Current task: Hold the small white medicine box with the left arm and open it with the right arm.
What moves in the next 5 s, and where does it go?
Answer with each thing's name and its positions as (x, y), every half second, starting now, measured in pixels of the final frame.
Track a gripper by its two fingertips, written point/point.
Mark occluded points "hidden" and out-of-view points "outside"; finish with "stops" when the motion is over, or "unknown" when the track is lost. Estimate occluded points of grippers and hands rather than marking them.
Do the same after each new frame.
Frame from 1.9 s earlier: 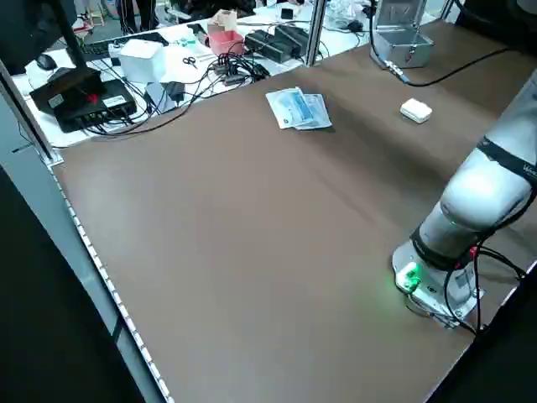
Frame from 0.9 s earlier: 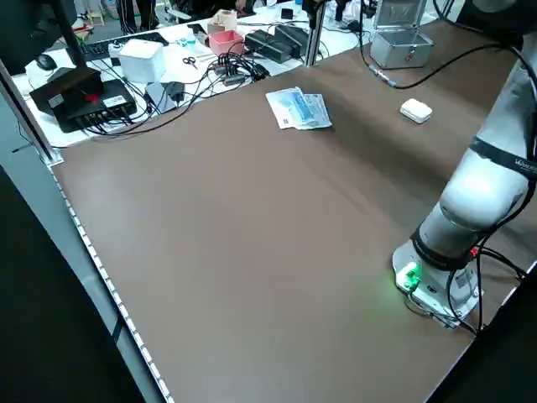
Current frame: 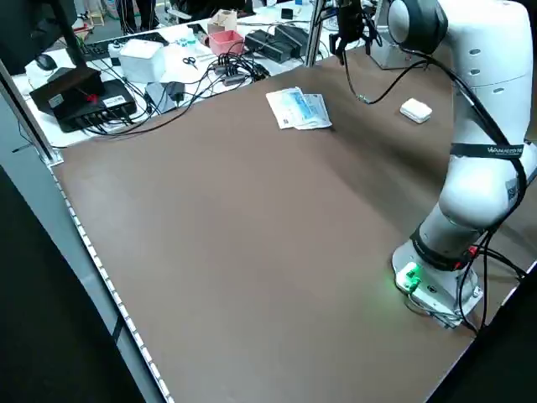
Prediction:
left gripper: (342, 65)/(368, 55) (348, 65)/(375, 55) (354, 77)/(381, 66) (361, 91)/(388, 79) (368, 105)/(395, 91) (378, 112)/(404, 98) (388, 118)/(413, 103) (394, 121)/(419, 105) (397, 122)/(422, 106) (401, 122)/(424, 106) (405, 120)/(425, 106)
right gripper: outside outside outside outside (436, 55)/(452, 50) (433, 62)/(449, 58) (427, 72)/(445, 67) (425, 79)/(442, 74) (424, 83)/(441, 79) (423, 88)/(439, 83) (422, 91)/(438, 86)

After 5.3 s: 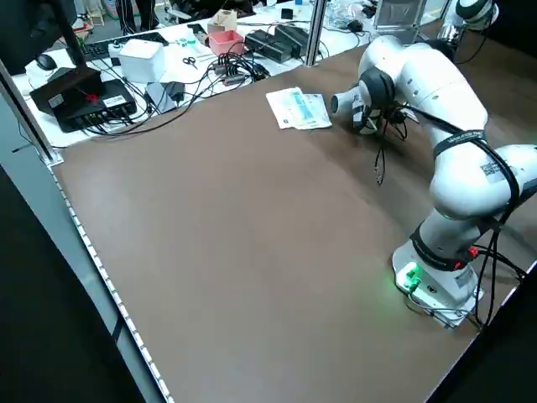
right gripper: (421, 92)/(437, 87) (420, 98)/(436, 92) (420, 102)/(434, 96) (420, 106)/(433, 100) (420, 108)/(431, 102) (420, 110)/(430, 105) (420, 112)/(429, 107) (420, 112)/(428, 107) stops

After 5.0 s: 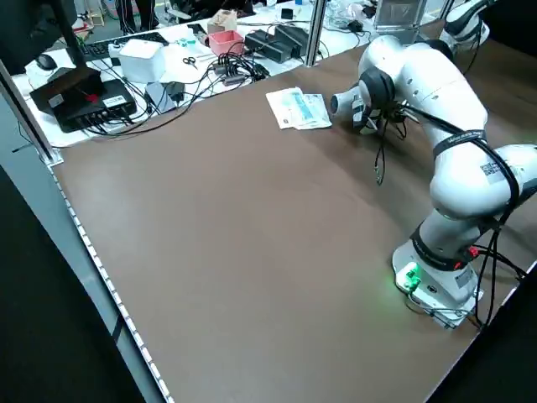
left gripper: (409, 118)/(424, 107) (408, 118)/(424, 106) (407, 119)/(425, 105) (405, 120)/(425, 105) (401, 122)/(425, 105) (391, 126)/(417, 109) (373, 122)/(400, 107) (351, 108)/(379, 94) (331, 87)/(360, 75) (320, 71)/(349, 59) (308, 54)/(338, 44)
right gripper: (417, 112)/(424, 107) (416, 111)/(423, 106) (415, 110)/(421, 105) (414, 110)/(420, 105) (413, 110)/(420, 105) (413, 110)/(420, 105) (413, 112)/(419, 107) (412, 115)/(418, 110) (411, 119)/(416, 115) stops

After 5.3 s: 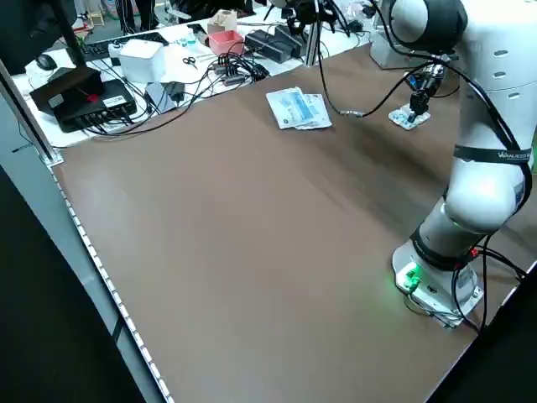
left gripper: (302, 45)/(332, 35) (297, 41)/(326, 33) (293, 37)/(320, 31) (294, 25)/(322, 19) (297, 12)/(324, 7) (298, 10)/(325, 5) (300, 8)/(326, 3) (297, 10)/(324, 3) outside outside outside
right gripper: (409, 123)/(415, 118) (412, 108)/(417, 103) (414, 93)/(420, 88) (430, 65)/(435, 61) (447, 35)/(452, 32) outside outside outside outside outside outside

